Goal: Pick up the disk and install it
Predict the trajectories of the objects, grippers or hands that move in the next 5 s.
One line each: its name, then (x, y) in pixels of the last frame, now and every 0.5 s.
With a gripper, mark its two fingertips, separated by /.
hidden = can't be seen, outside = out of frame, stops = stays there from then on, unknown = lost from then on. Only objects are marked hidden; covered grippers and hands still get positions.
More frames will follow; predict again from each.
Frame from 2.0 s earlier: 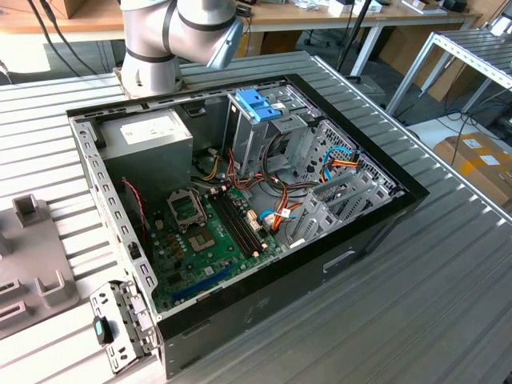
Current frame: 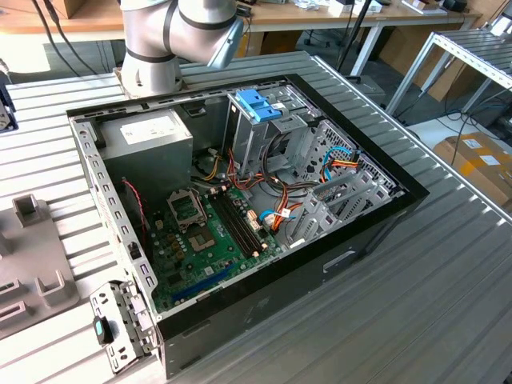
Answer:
hard disk in blue caddy: (6, 110) (8, 102) (10, 96) (12, 88) (14, 82) (16, 77) (19, 72) (22, 69) (24, 66) (26, 63) (29, 61)

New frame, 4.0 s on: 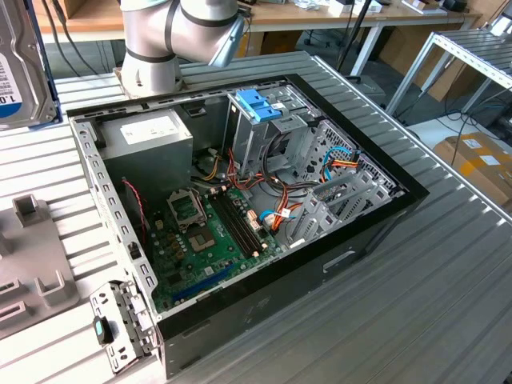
hard disk in blue caddy: (24, 66) (26, 63) (29, 61) (31, 60) (34, 59) (36, 58) (39, 57) (41, 56) (44, 56) (46, 55) (49, 55)

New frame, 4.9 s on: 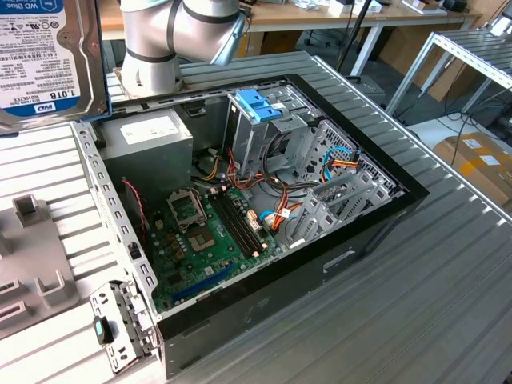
hard disk in blue caddy: (48, 55) (51, 55) (53, 54) (57, 54) (60, 54) (64, 54) (69, 53) (75, 52) (81, 52) (86, 52) (91, 51)
gripper: outside outside outside outside outside outside (4, 4)/(14, 28) (13, 4)/(23, 28) (23, 4)/(33, 27) (30, 4)/(41, 27) (36, 4)/(47, 27)

